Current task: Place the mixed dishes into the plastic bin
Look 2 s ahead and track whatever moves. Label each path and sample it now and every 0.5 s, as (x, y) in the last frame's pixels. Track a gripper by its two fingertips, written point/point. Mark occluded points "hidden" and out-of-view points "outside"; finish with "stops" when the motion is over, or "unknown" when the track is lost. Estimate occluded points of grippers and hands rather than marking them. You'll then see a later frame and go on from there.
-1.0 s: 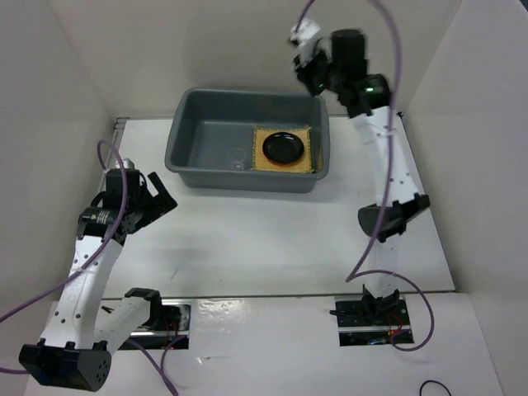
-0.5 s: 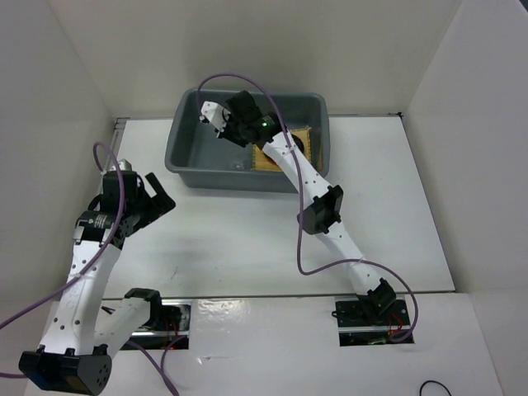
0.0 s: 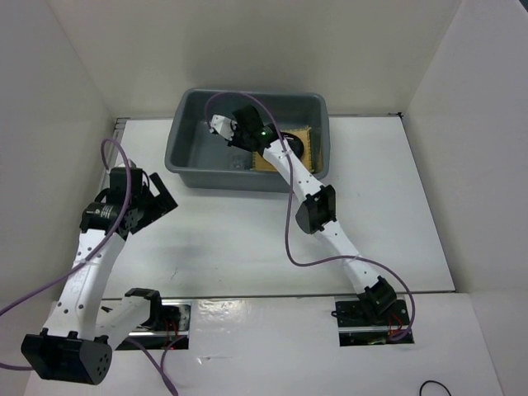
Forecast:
clear plastic cup: (238, 160) (238, 160) (238, 159) (246, 145) (246, 145)
robot's right gripper: (244, 142)/(245, 141) (244, 144)/(245, 141) (243, 150)/(245, 142) (240, 109)/(256, 88) (345, 118)/(372, 107)

